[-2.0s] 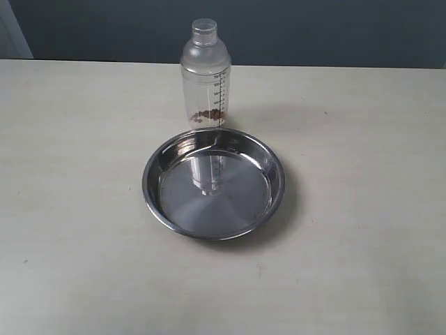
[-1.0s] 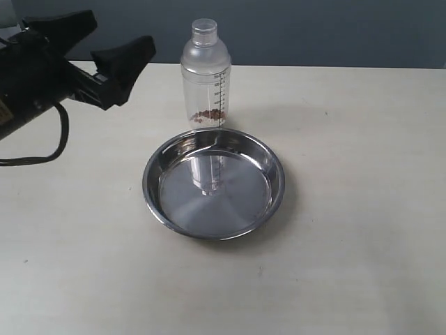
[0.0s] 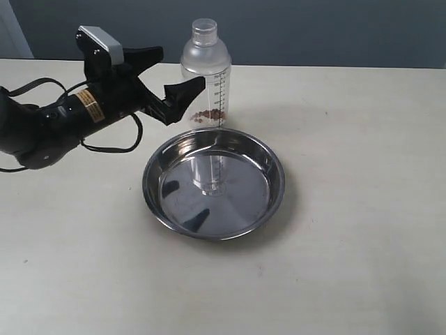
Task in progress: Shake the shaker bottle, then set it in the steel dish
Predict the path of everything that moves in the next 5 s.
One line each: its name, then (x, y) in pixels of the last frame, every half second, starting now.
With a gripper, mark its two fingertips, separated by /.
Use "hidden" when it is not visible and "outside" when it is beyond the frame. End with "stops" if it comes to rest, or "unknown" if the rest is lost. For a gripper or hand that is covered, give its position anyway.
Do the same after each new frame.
clear plastic shaker bottle: (206, 78) (208, 77) (208, 77) (208, 75) (209, 75) (210, 74) (210, 72) (219, 74) (221, 74) (220, 73) (209, 76)
robot's left gripper: (167, 50)/(206, 79) (185, 52)/(222, 78) (187, 51)/(224, 73) (201, 66)/(236, 86) (206, 69)/(241, 87) (206, 64)/(241, 82) (204, 66)/(240, 82) (220, 72)/(251, 87) (222, 75)/(252, 89) (223, 79)/(254, 92) (199, 32)/(235, 50)

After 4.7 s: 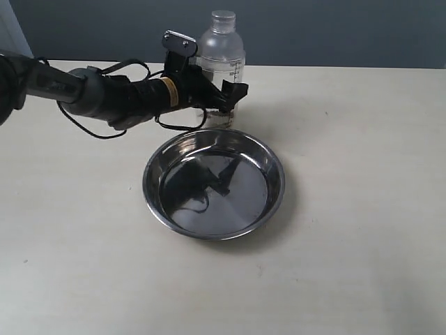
clear plastic shaker bottle: (220, 73) (201, 79) (190, 71) (188, 60) (190, 68) (197, 63) (203, 81) (207, 52) (173, 33) (176, 73) (198, 97)
robot's left gripper: (218, 75)/(250, 88) (157, 34)/(195, 53) (189, 24)/(233, 44) (192, 79)/(234, 103) (186, 16)/(237, 36) (196, 125)/(237, 147) (202, 21)/(254, 45) (204, 105)/(247, 129) (188, 57)/(235, 87) (160, 84)/(210, 99) (155, 85)/(206, 97)

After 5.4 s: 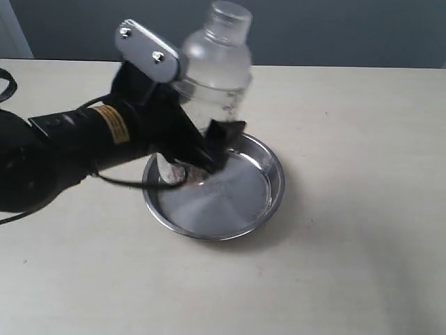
clear plastic shaker bottle: (206, 96) (209, 111) (212, 126) (216, 88) (221, 50) (228, 98) (227, 111) (223, 115) (211, 109) (166, 62) (197, 88)
robot's left gripper: (183, 84)/(233, 112) (183, 103)/(233, 128) (197, 111)/(243, 144) (210, 100)/(256, 139) (212, 52)/(267, 82) (210, 108)/(259, 132) (212, 73)/(266, 102) (207, 130)/(253, 157) (215, 51)/(269, 81) (165, 34)/(223, 53) (187, 82)/(239, 99)

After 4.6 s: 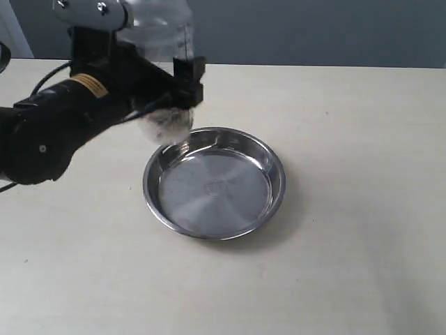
clear plastic shaker bottle: (160, 56) (203, 92) (203, 95) (201, 91) (205, 95) (210, 104) (216, 116) (206, 124) (215, 114) (215, 103) (202, 120)
robot's left gripper: (156, 48)/(213, 62) (206, 93)/(252, 124) (192, 85)/(243, 103) (182, 79)/(234, 94) (197, 90)/(247, 116) (196, 105)/(246, 129) (206, 108)/(254, 138) (201, 85)/(253, 109) (211, 70)/(264, 98) (208, 105)/(257, 133) (195, 109)/(245, 130)

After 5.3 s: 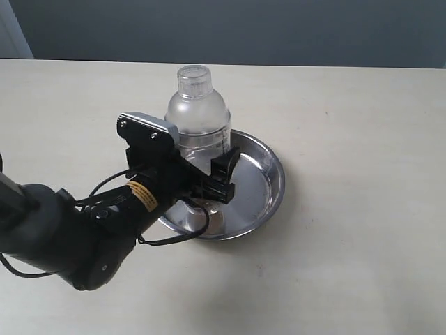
clear plastic shaker bottle: (199, 141) (199, 146) (200, 146) (210, 147) (210, 148) (212, 148) (210, 147) (211, 148) (213, 151) stops
robot's left gripper: (191, 132)/(238, 148) (189, 135)/(236, 150) (190, 135)/(237, 149) (201, 136)/(247, 154) (191, 132)/(246, 153) (191, 126)/(247, 146) (188, 107)/(247, 129) (184, 89)/(246, 113) (183, 76)/(248, 101) (174, 30)/(248, 62) outside

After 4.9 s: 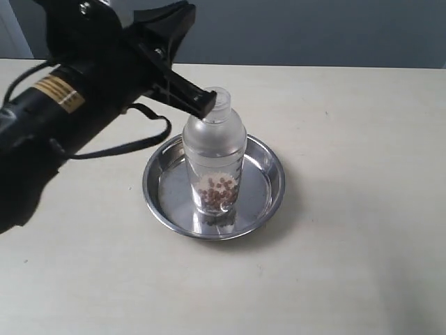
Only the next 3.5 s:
robot's left gripper: (188, 1)/(190, 2) outside outside outside outside outside stops

